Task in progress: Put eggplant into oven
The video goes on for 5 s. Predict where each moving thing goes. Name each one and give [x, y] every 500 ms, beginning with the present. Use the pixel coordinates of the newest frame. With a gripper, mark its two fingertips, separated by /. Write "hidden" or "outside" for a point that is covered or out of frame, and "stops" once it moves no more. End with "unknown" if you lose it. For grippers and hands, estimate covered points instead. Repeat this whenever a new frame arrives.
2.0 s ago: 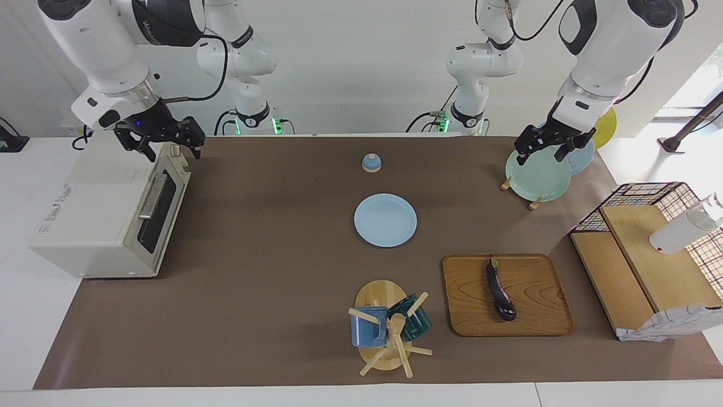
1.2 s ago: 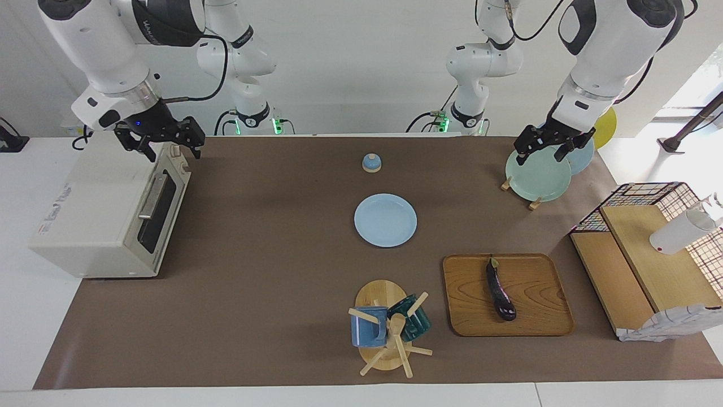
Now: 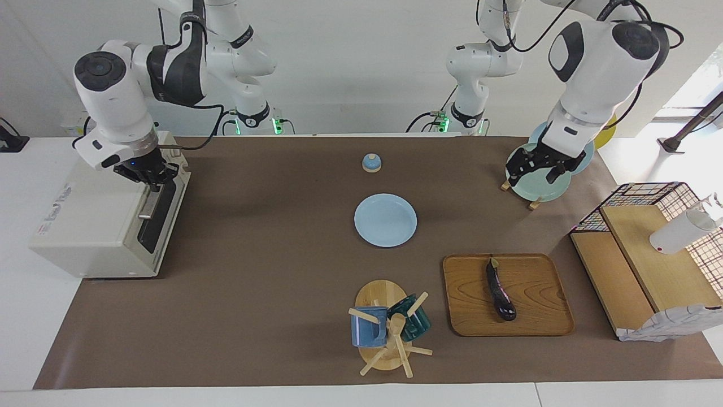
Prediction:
dark purple eggplant: [500, 292] [500, 292] [500, 292] [500, 292] [501, 290] [484, 275] [446, 250] [402, 226] [393, 221] [387, 217] [386, 218]
oven door with glass window: [160, 213] [160, 213] [163, 214] [176, 221] [190, 227] [193, 228] stops
robot's left gripper: [512, 198]/[546, 194] [489, 261]/[520, 258] [477, 283]/[508, 281] [477, 284]/[507, 283] [488, 285]/[498, 285] [489, 259]/[499, 258] [433, 235]/[443, 235] [395, 220]/[404, 220] [387, 217]/[396, 218] [380, 213]/[389, 213] [375, 213]/[399, 214]
robot's right gripper: [151, 191]/[152, 191] [152, 194]/[152, 194] [166, 198]/[166, 198] [202, 210]/[202, 210] [225, 225]/[225, 225] [229, 227]/[229, 227] [235, 215]/[235, 215] [198, 176]/[198, 176] [182, 163]/[207, 164] stops

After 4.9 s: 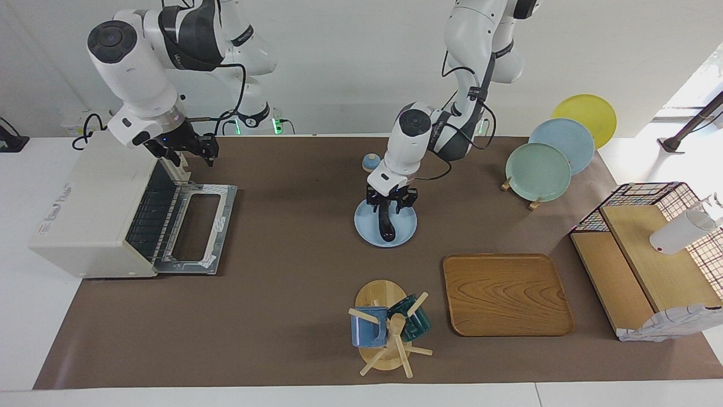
dark purple eggplant: [385, 218] [387, 219] [387, 219] [387, 219] [387, 219] [387, 219] [386, 219] [370, 219] [297, 212] [217, 201] [161, 211]
light blue plate: [385, 219] [385, 219] [385, 219] [385, 219] [385, 219] [385, 219] [384, 219] [370, 220] [308, 214] [230, 202] [174, 210]
robot's left gripper: [376, 213]/[396, 214] [414, 207]/[447, 206] [479, 185]/[514, 184] [488, 166]/[523, 165] [496, 157]/[532, 156] [504, 162]/[540, 161] [504, 162]/[540, 161] [506, 162]/[543, 161] [511, 162]/[548, 161] stops
robot's right gripper: [179, 163]/[209, 164] [210, 171]/[241, 168] [318, 177]/[354, 174] [402, 214]/[433, 212] [410, 217]/[438, 214] [408, 219]/[433, 217] [408, 221]/[424, 219] [402, 217]/[403, 217] [341, 215]/[341, 215] [251, 198]/[253, 198] [205, 203]/[206, 203]

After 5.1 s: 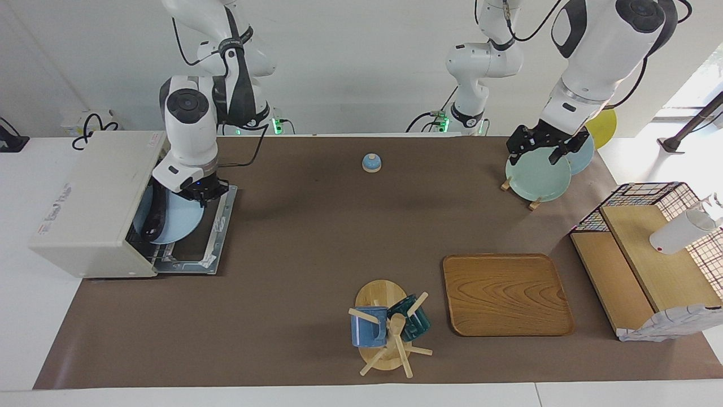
dark purple eggplant: [156, 213] [144, 221] [155, 220] [155, 219] [163, 218] [159, 219] [162, 218] [161, 219] [159, 218] [149, 215] [138, 218]
light blue plate: [168, 211] [155, 219] [159, 220] [161, 220] [162, 220] [162, 220] [162, 220] [162, 220] [160, 220] [155, 217] [144, 218]
oven door with glass window: [197, 228] [197, 228] [197, 228] [197, 228] [197, 228] [197, 228] [197, 228] [197, 228] [195, 228] [188, 225] [169, 218]
robot's right gripper: [203, 204]/[204, 204] [188, 208]/[189, 208] [189, 210]/[194, 209] [191, 208]/[202, 206] [232, 217]/[233, 217] [237, 225]/[237, 225] [233, 227]/[233, 227] [232, 227]/[233, 227] [230, 229]/[231, 229] [222, 223]/[222, 223] [183, 206]/[183, 205]

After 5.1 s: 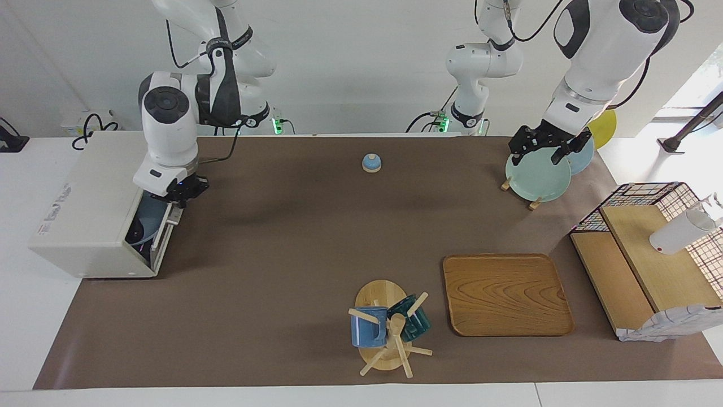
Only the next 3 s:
robot's right gripper: [178, 204]/[179, 204] [155, 197]/[170, 194] [152, 171]/[192, 164] [160, 164]/[199, 157] [167, 157]/[207, 150] [160, 158]/[201, 153] [158, 158]/[199, 154]

